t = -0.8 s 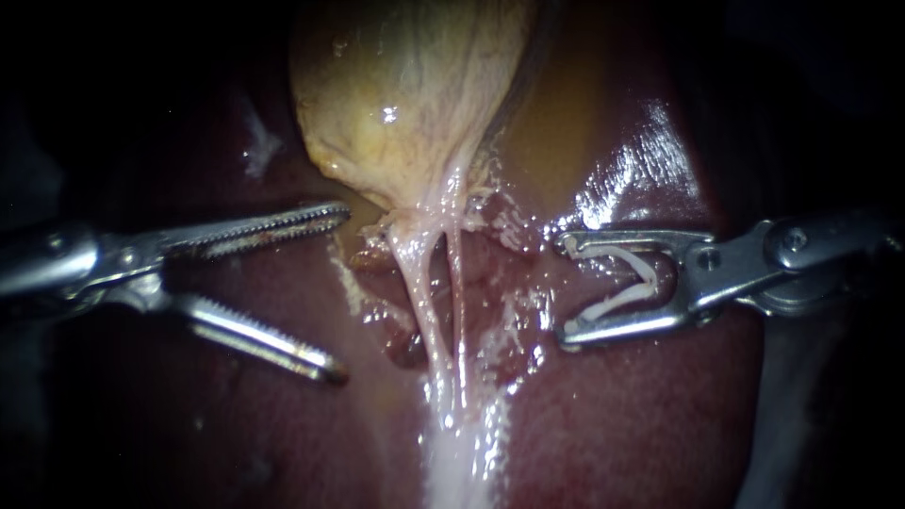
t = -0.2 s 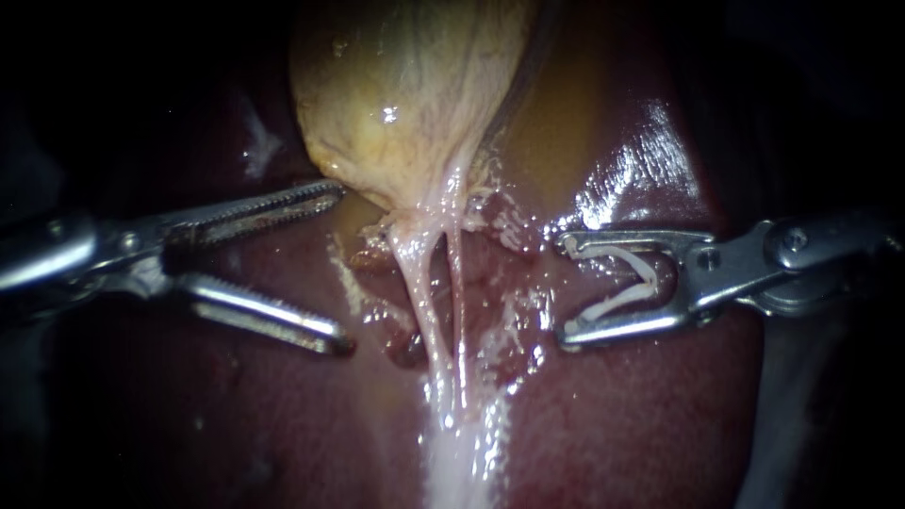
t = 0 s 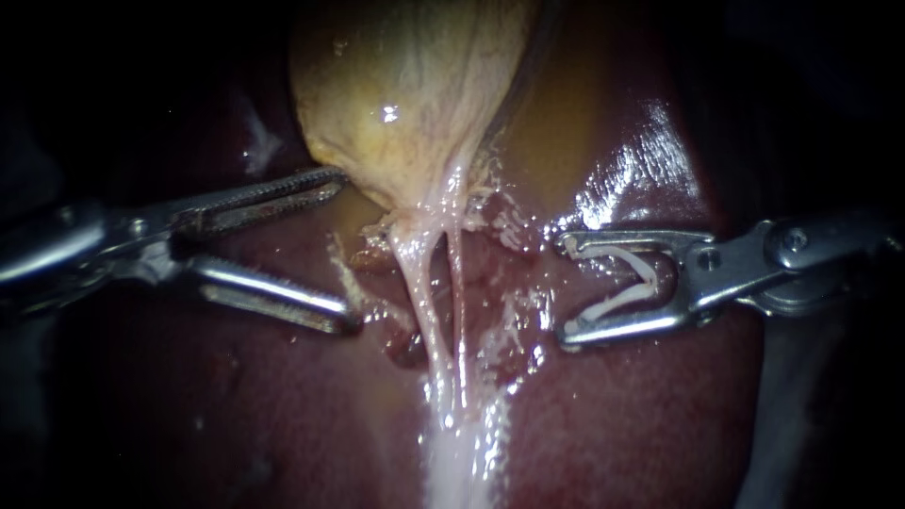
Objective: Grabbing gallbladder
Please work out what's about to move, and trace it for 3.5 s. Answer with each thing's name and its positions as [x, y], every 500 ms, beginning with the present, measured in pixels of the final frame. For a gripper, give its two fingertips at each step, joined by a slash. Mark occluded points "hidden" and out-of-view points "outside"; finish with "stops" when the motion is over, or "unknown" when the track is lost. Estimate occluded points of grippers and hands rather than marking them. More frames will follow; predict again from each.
left gripper: [346, 175]/[359, 324] [400, 206]/[412, 293] [405, 198]/[415, 275] [414, 214]/[420, 238] [408, 219]/[412, 228] [395, 222]/[399, 230] [381, 226]/[386, 234] [373, 228]/[378, 236]

